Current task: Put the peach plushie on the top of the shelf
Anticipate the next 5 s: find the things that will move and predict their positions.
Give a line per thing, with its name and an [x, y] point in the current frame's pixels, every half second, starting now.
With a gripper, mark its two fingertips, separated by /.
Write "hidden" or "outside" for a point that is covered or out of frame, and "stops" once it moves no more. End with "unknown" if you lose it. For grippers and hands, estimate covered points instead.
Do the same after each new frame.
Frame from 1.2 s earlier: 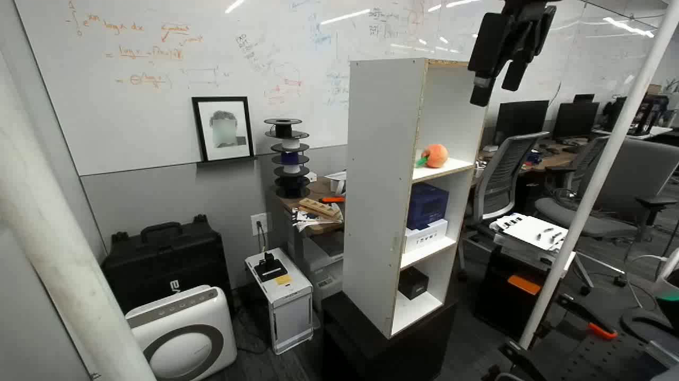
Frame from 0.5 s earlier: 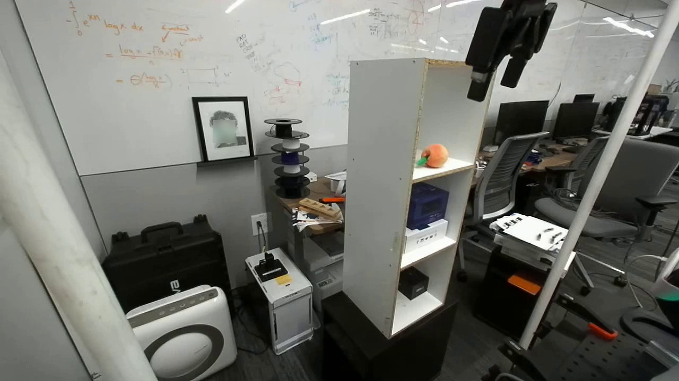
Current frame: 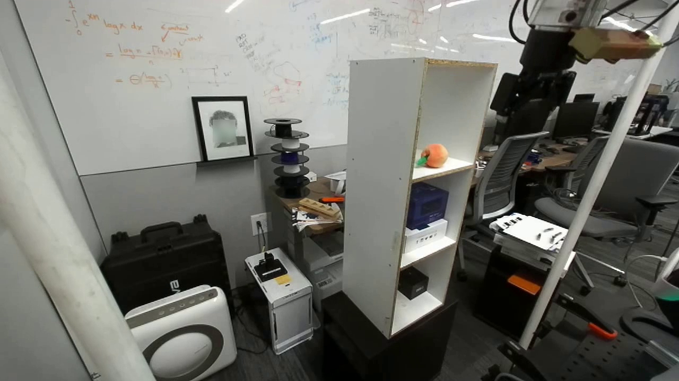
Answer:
peach plushie: [434, 156] [434, 156] [434, 156] [434, 156] [433, 156] [436, 154] [440, 151] [452, 143] [492, 114] [502, 54] [469, 35]
gripper: [535, 131]/[501, 136] [535, 148]/[502, 147] [492, 151]/[463, 148] [464, 145]/[437, 141] [449, 146]/[422, 142] [443, 155]/[416, 152] [443, 155]/[421, 152] [464, 152]/[440, 147] [510, 130]/[482, 129] [520, 47]/[492, 46] [483, 34]/[457, 29]

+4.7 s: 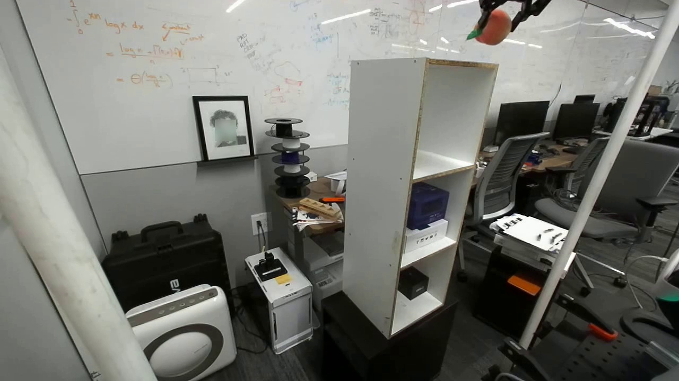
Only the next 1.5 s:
peach plushie: [492, 28] [451, 41] [434, 48] [434, 48]
gripper: [507, 30]/[479, 26] [464, 44]/[439, 40] [455, 44]/[424, 37] [474, 36]/[442, 24]

